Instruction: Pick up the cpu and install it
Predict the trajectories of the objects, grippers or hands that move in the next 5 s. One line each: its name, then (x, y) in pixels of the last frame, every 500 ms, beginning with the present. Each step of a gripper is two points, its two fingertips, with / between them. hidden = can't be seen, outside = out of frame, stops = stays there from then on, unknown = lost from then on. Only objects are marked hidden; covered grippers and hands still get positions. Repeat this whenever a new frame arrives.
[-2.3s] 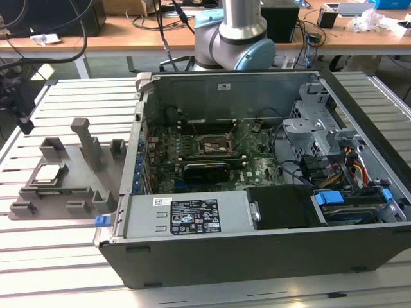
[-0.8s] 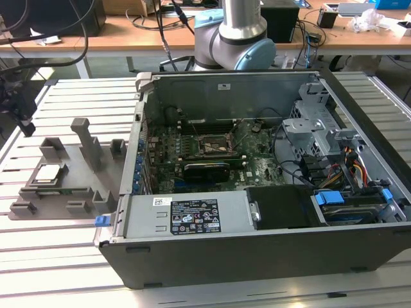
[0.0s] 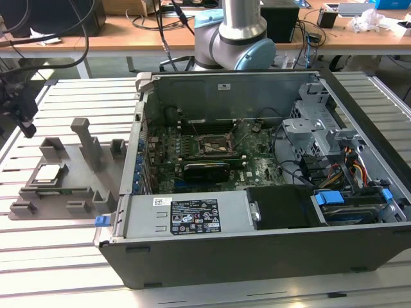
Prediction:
gripper: (33, 134)/(3, 134) (34, 134)/(4, 134) (34, 136)/(5, 136) (36, 138)/(6, 138) (38, 142)/(9, 142) (40, 145)/(12, 145) (42, 147)/(13, 147) (43, 149)/(15, 149) (44, 151)/(16, 150) (45, 152)/(17, 152) (46, 154)/(18, 154)

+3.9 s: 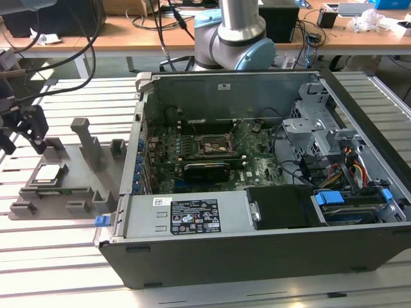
gripper: (44, 150)/(16, 150) (45, 152)/(17, 152) (46, 153)/(18, 153) (47, 155)/(19, 155) (47, 156)/(20, 156) (48, 157)/(21, 157) (49, 158)/(21, 158) (49, 159)/(22, 159) (50, 160)/(23, 160) (51, 161)/(24, 161) (52, 163)/(25, 163)

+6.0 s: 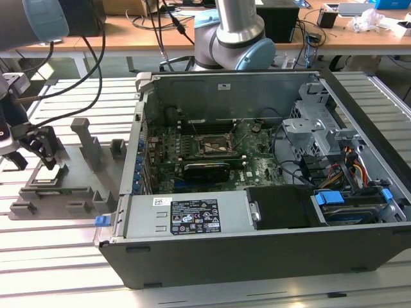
gripper: (54, 165)/(27, 165) (55, 168)/(29, 168) (58, 170)/(32, 170) (61, 170)/(35, 170) (62, 170)/(37, 170) (63, 170)/(37, 171) stops

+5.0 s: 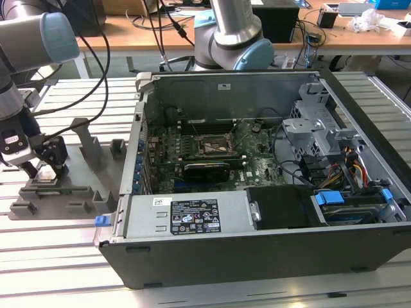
silver square CPU: (48, 173) (48, 173) (48, 173) (48, 173) (48, 173) (47, 172) (47, 172) (45, 170) (44, 169) (42, 167) (39, 165)
gripper: (63, 173)/(38, 174) (61, 173)/(40, 174) (60, 174)/(40, 174) (60, 174)/(40, 175) (60, 174)/(40, 175) (60, 174)/(40, 175) (59, 173)/(39, 173) (59, 172)/(39, 172) (58, 170)/(37, 170) (56, 167)/(35, 167) (54, 164)/(33, 165)

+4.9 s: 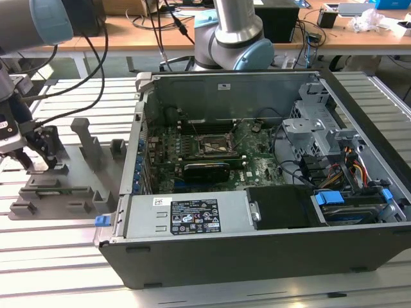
silver square CPU: (40, 166) (37, 162) (34, 160) (31, 157) (29, 154) (27, 152) (25, 149) (23, 147) (21, 144) (19, 141) (17, 139)
gripper: (54, 165)/(33, 165) (52, 161)/(31, 162) (50, 158)/(29, 159) (48, 155)/(26, 156) (47, 152)/(24, 153) (45, 150)/(23, 151) (43, 147)/(21, 148) (41, 144)/(19, 145) (40, 142)/(17, 143) (38, 139)/(14, 140) (36, 137)/(13, 137)

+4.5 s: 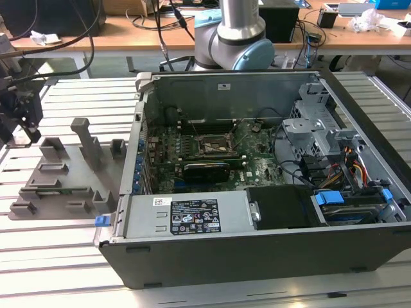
silver square CPU: (19, 141) (17, 139) (15, 136) (14, 134) (12, 132) (10, 129) (8, 127) (6, 124) (5, 121) (3, 118) (1, 115)
gripper: (38, 139)/(14, 140) (36, 137)/(13, 137) (35, 134)/(11, 135) (33, 131)/(9, 132) (32, 129)/(8, 130) (30, 127)/(6, 128) (29, 125)/(4, 126) (27, 122)/(2, 123) (26, 120)/(0, 120) (24, 117)/outside (22, 114)/outside

